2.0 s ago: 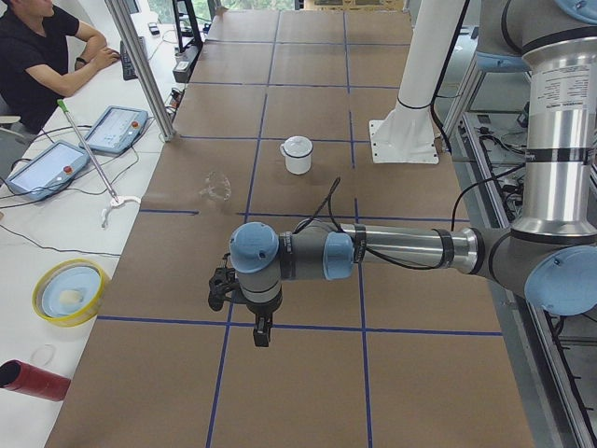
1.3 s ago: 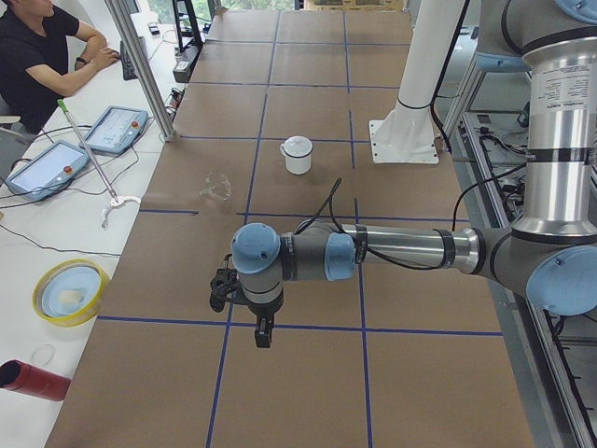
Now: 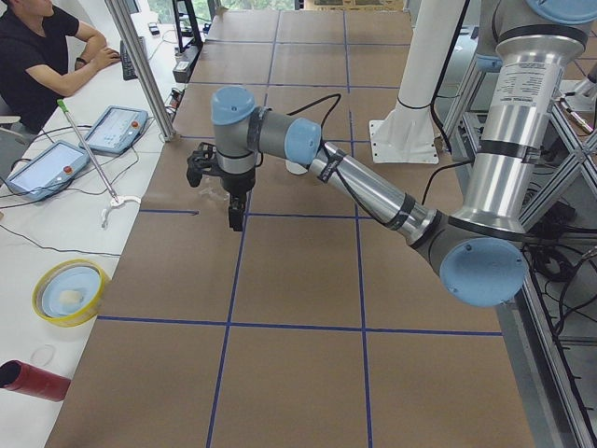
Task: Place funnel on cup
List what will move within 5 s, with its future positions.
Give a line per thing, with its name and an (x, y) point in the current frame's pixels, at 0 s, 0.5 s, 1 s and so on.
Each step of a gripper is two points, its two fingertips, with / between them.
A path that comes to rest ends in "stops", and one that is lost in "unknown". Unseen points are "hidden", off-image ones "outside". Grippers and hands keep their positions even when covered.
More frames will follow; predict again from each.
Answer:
robot's left gripper: (240, 239)/(244, 212) (240, 181)/(245, 158) (261, 156)/(263, 136) (272, 142)/(274, 124) (287, 142)/(288, 124) (293, 145)/(294, 129) (292, 147)/(293, 133) (297, 146)/(297, 135) stops

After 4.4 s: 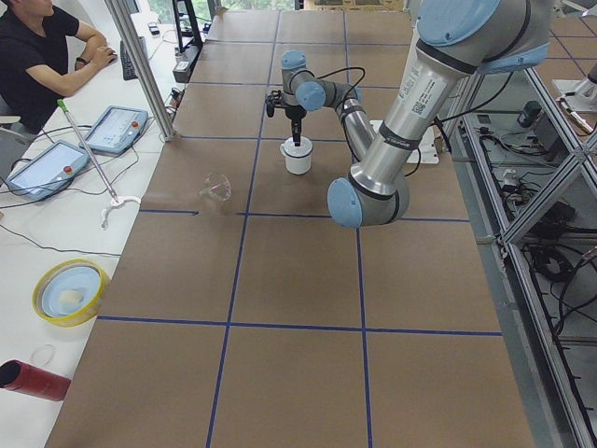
white round lid: (298, 146) (297, 142) (296, 138) (294, 136) (290, 149) (286, 162) (282, 176) (281, 184) (281, 192) (280, 200) (280, 201)
robot's left gripper: (298, 146)/(299, 137) (299, 144)/(299, 138) (299, 139)/(300, 133) (294, 132)/(295, 126) (284, 139)/(285, 132) (288, 156)/(289, 149) (282, 178)/(283, 172) (280, 195)/(282, 189) (280, 199)/(283, 185) (277, 184)/(279, 166) (263, 169)/(257, 150)

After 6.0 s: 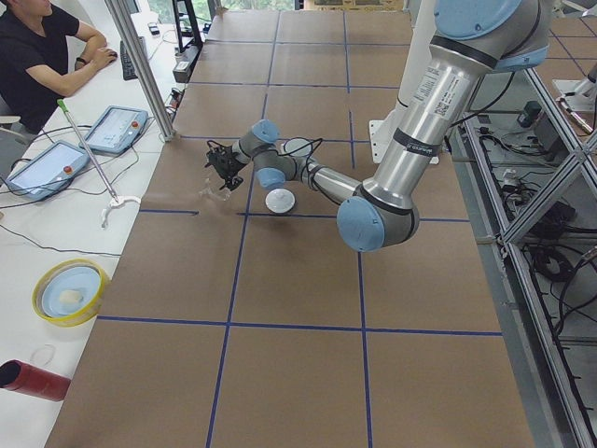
clear funnel: (216, 189) (216, 189) (216, 188) (216, 188) (220, 179) (229, 161) (240, 145) (261, 139) (282, 133) (294, 132) (298, 136)
robot's left gripper: (222, 188)/(209, 167) (215, 189)/(203, 168) (213, 184)/(203, 168) (209, 176)/(208, 175) (209, 168)/(208, 167) (216, 150)/(215, 149) (237, 129)/(236, 128) (263, 121)/(263, 120) (286, 120)/(286, 119) (299, 123)/(299, 123) (305, 127)/(305, 126)

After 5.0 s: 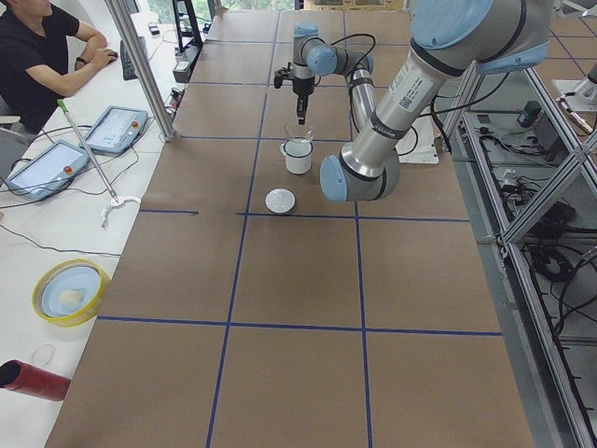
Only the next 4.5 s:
robot's left gripper: (305, 127)/(305, 126) (307, 131)/(307, 130) (303, 131)/(307, 120) (273, 118)/(277, 102) (233, 159)/(241, 139) (228, 240)/(240, 216) (248, 308)/(257, 277) (255, 329)/(264, 296) stops

